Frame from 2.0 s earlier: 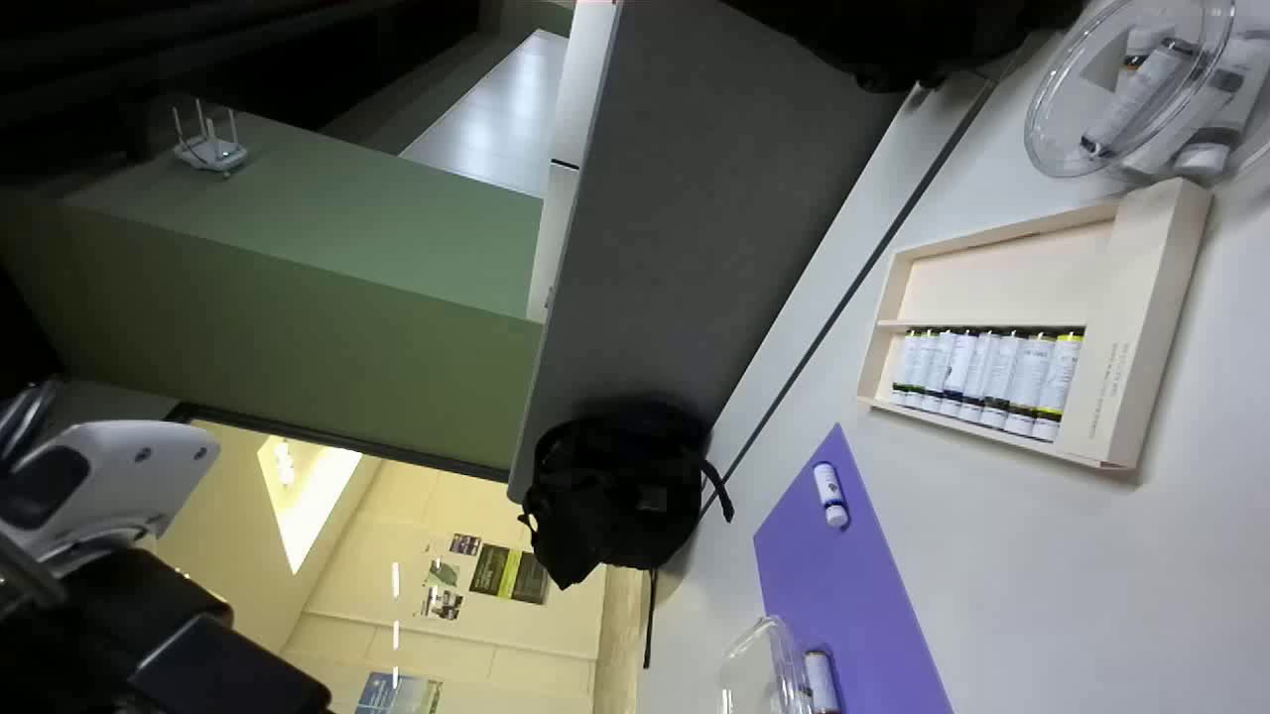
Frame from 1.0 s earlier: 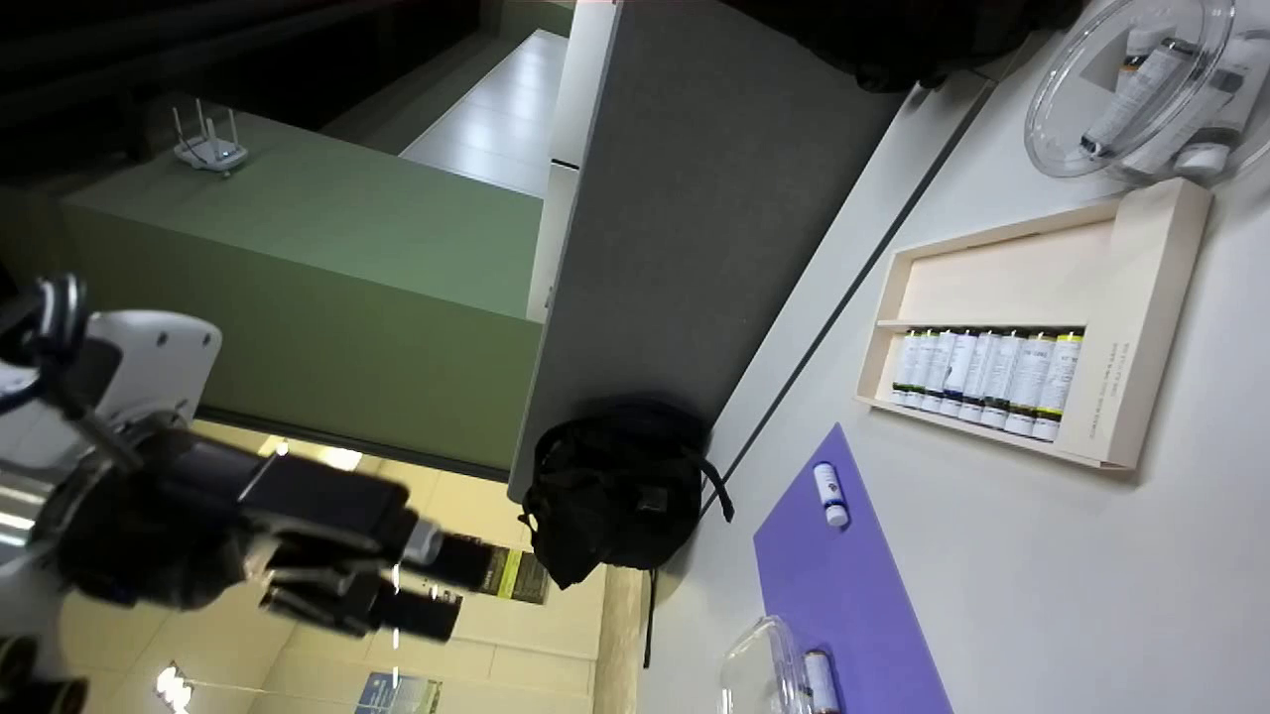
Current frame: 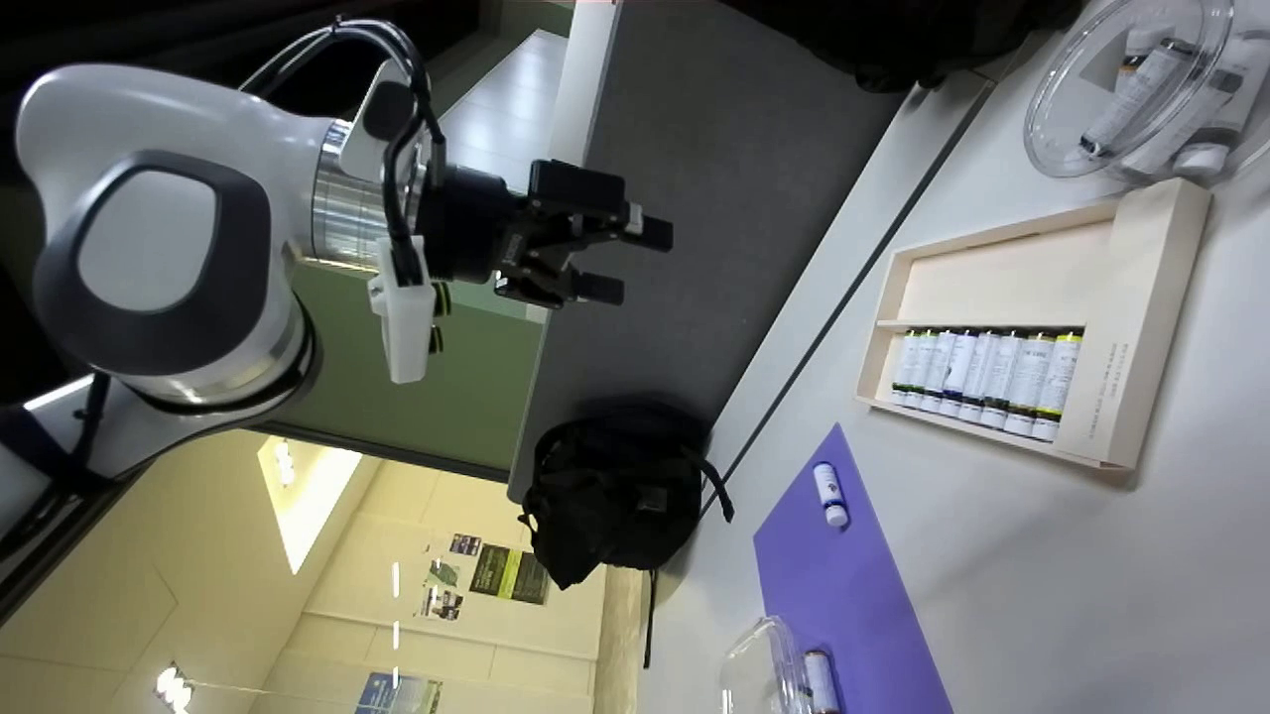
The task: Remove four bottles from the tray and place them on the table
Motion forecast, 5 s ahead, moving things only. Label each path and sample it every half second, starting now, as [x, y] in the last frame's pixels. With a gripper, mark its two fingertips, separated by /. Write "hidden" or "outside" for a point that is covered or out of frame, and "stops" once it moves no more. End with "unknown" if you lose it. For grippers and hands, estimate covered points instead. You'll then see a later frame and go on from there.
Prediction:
white paint tube with green band: [905, 367] [905, 367] [905, 367] [905, 367] [905, 367] [905, 367] [908, 369] [915, 374] [923, 379] [936, 379] [938, 376]
white paint tube with olive band: [921, 369] [921, 369] [921, 369] [921, 369] [921, 369] [921, 369] [924, 371] [932, 376] [941, 381] [956, 381] [958, 378]
white paint tube with dark band: [939, 371] [939, 371] [939, 371] [939, 371] [939, 371] [939, 371] [942, 373] [951, 378] [960, 383] [977, 383] [979, 380]
white paint tube with purple band: [958, 373] [958, 373] [958, 373] [958, 373] [958, 373] [958, 373] [963, 375] [974, 380] [984, 385] [1002, 384] [1005, 382]
white paint tube with teal band: [978, 377] [978, 377] [978, 377] [978, 377] [978, 377] [978, 377] [983, 379] [996, 383] [1008, 387] [1027, 386] [1031, 385]
white paint tube with red emblem: [1002, 379] [1002, 379] [1002, 379] [1002, 379] [1002, 379] [1002, 379] [1008, 380] [1022, 385] [1036, 389] [1058, 388] [1062, 387]
white paint tube with ochre band: [1028, 383] [1028, 383] [1028, 383] [1028, 383] [1028, 383] [1028, 383] [1034, 384] [1050, 387] [1066, 391] [1091, 391] [1096, 391]
white paint tube with yellow band: [1056, 387] [1056, 387] [1056, 387] [1056, 387] [1056, 387] [1056, 387] [1063, 388] [1080, 390] [1097, 393] [1127, 395] [1131, 395]
light wooden tray: [1034, 329] [1034, 329] [1034, 329] [1034, 329] [1034, 329] [1034, 329] [1039, 330] [1050, 332] [1062, 333] [1080, 329] [1083, 328]
gripper: [669, 236]/[624, 290] [751, 241]/[695, 273] [872, 314]/[806, 313] [915, 352]/[850, 347] [929, 364]/[869, 355] [929, 373]/[878, 361] [938, 362]/[895, 353] [950, 355]/[918, 357] [948, 366]/[929, 372] [946, 362]/[940, 365] [947, 360]/[941, 364]

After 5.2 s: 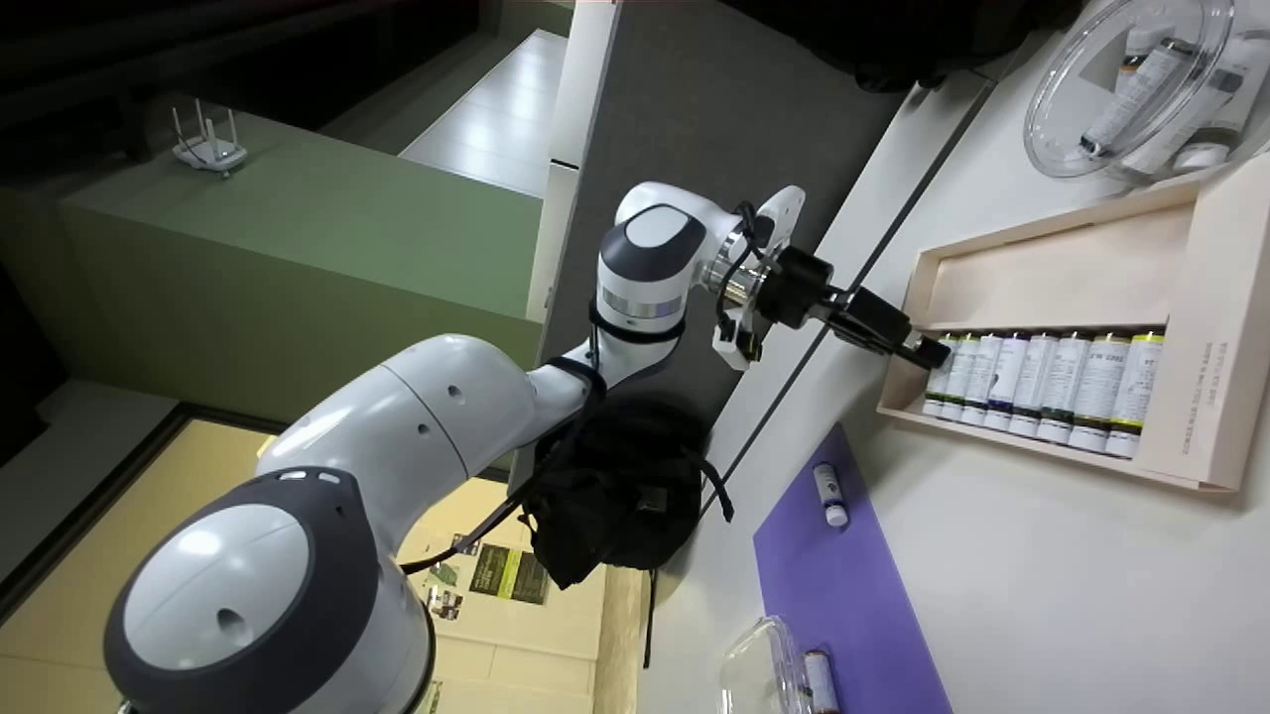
white paint tube with green band: [939, 375] [895, 355] [812, 341] [797, 393] [807, 460] [807, 500] [813, 507] [786, 546] [760, 575] [743, 594] [728, 611]
gripper: [945, 359]/[939, 363] [888, 332]/[882, 337] [806, 317]/[798, 322] [797, 379]/[788, 388] [799, 448]/[789, 460] [806, 485]/[795, 495] [799, 487]/[788, 497] [808, 470]/[776, 496] [780, 382]/[738, 418] [884, 334]/[825, 360] [963, 380]/[901, 374]

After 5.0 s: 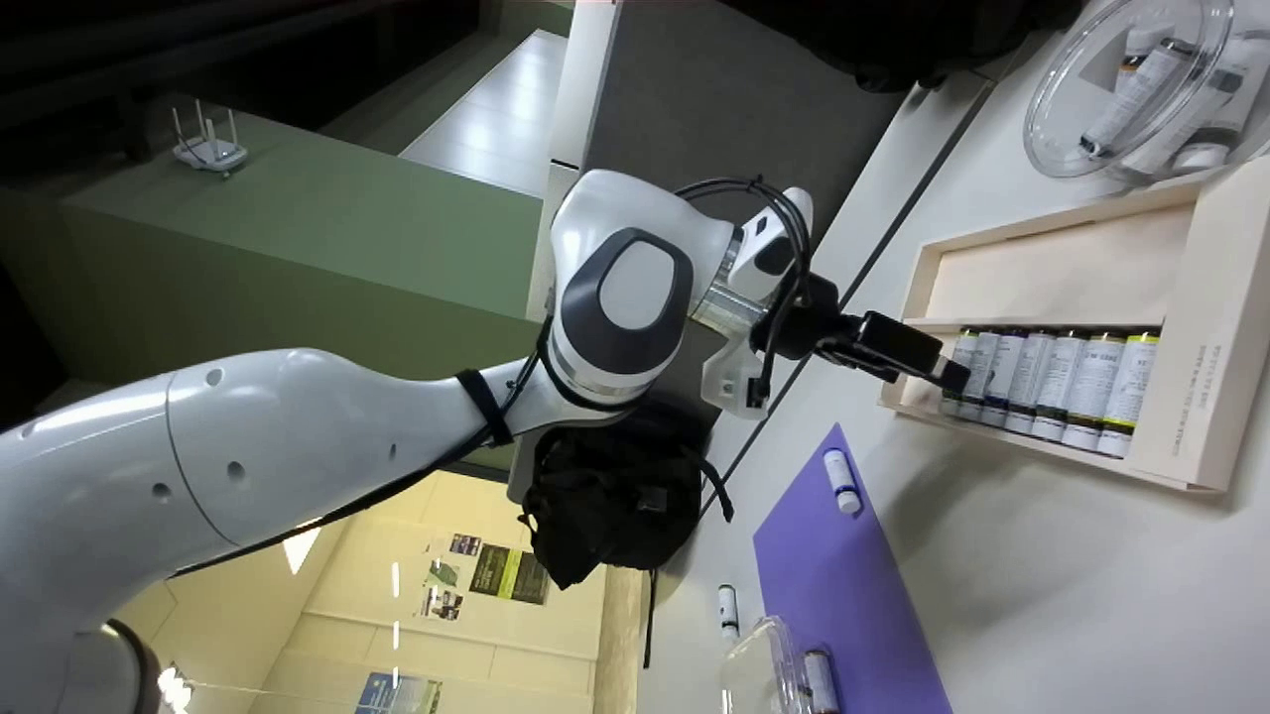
white paint tube with olive band: [956, 373] [956, 373] [952, 359] [947, 344] [944, 342] [934, 336] [921, 327] [819, 338] [763, 426] [774, 471] [794, 510]
white paint tube with dark band: [978, 375] [978, 375] [974, 362] [969, 348] [967, 346] [957, 340] [943, 331] [835, 340] [775, 428] [786, 473] [808, 510]
white paint tube with purple band: [1002, 377] [1002, 377] [999, 366] [996, 354] stops
gripper: [963, 380]/[901, 374] [991, 397]/[928, 380] [986, 362]/[920, 350] [979, 330]/[910, 321] [983, 340]/[915, 330] [985, 354]/[945, 348] [960, 338]/[921, 333] [849, 342]/[818, 346] [783, 427]/[760, 438] [799, 502]/[777, 514] [824, 517]/[799, 532]

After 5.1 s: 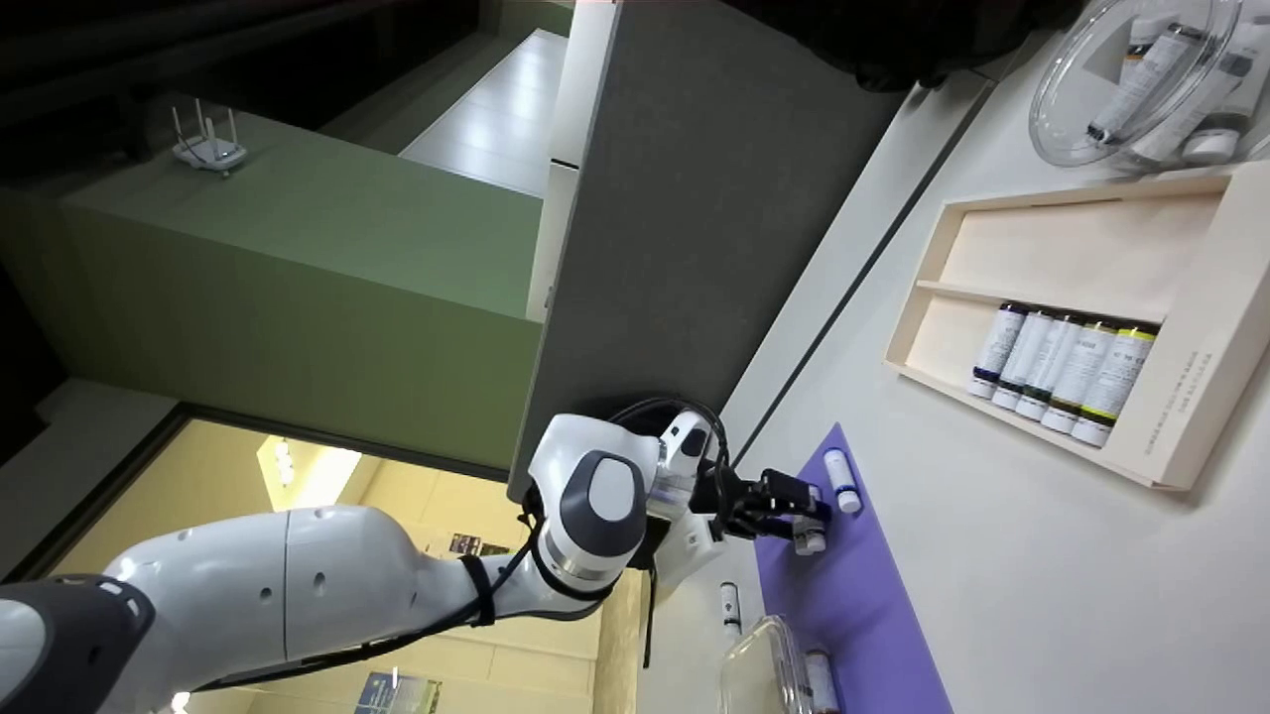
white paint tube with purple band: [996, 351] [996, 351] [996, 351] [996, 351] [996, 351] [996, 351] [996, 348] [996, 343] [995, 340] [977, 328] [939, 305]
gripper: [825, 513]/[794, 531] [770, 430]/[730, 449] [863, 344]/[806, 354] [974, 375]/[902, 353] [998, 382]/[925, 349] [1003, 365]/[930, 333] [1027, 373]/[951, 340] [1034, 362]/[957, 330] [1016, 332]/[940, 305] [1033, 343]/[962, 317] [1009, 329]/[979, 320]

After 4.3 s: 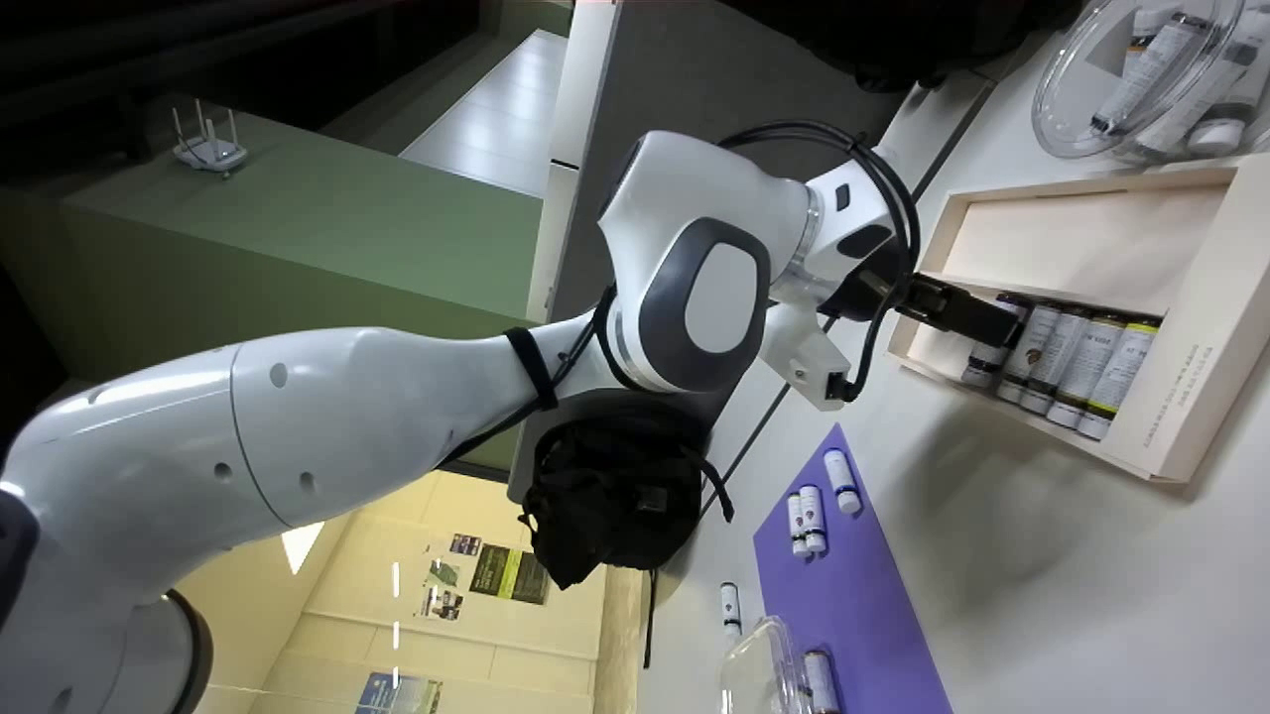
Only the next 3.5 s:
white paint tube with purple band: [994, 339] [957, 316] [919, 292] [852, 286] [710, 368] [697, 485] [732, 520] [767, 554]
white paint tube with red emblem: [1054, 359] [1045, 355] [1037, 352] stops
white paint tube with ochre band: [1085, 371] [1075, 367] [1064, 364] stops
white paint tube with yellow band: [1117, 379] [1107, 377] [1097, 375] stops
gripper: [1023, 336]/[947, 308] [1019, 335]/[970, 318] [1015, 320]/[990, 317] [860, 243]/[842, 255] [705, 350]/[695, 362] [708, 484]/[698, 495] [763, 529]/[753, 540] [786, 542]/[769, 560]

